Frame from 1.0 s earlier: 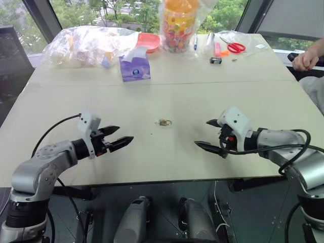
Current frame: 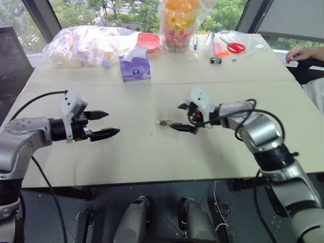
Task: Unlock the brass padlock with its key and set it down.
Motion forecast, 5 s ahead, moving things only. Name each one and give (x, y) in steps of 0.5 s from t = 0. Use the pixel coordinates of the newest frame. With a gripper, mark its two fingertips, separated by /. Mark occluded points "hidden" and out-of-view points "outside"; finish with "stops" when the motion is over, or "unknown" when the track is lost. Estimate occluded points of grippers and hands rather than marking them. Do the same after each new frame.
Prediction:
brass padlock: (165, 123) (161, 122) (159, 121) (155, 105) (154, 95) (154, 96) (157, 97) (159, 100) (155, 100) stops
small silver key: (157, 123) (154, 122) (152, 120) (147, 105) (145, 95) (146, 95) (148, 97) (151, 99) (147, 99) stops
left gripper: (109, 114)/(120, 130) (110, 121)/(121, 137) (111, 120)/(124, 136) (129, 103)/(138, 111) (142, 96)/(145, 99) (144, 94)/(147, 96) (148, 96)/(149, 98) (151, 98)/(152, 101) (147, 97)/(149, 103) (153, 97)/(155, 101) (154, 97)/(157, 101)
right gripper: (177, 107)/(169, 125) (164, 115)/(157, 131) (157, 118)/(155, 124) (153, 101)/(151, 108) (152, 90)/(151, 99) (152, 91)/(151, 100) (154, 92)/(153, 101) (156, 95)/(156, 104) (153, 96)/(152, 104) (153, 95)/(152, 104) (155, 85)/(151, 105)

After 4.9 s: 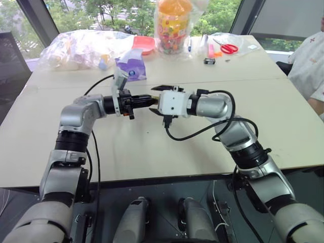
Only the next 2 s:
right gripper: (151, 89)/(149, 108) (174, 68)/(157, 92) (174, 74)/(159, 96) (182, 79)/(168, 101) (204, 92)/(190, 112)

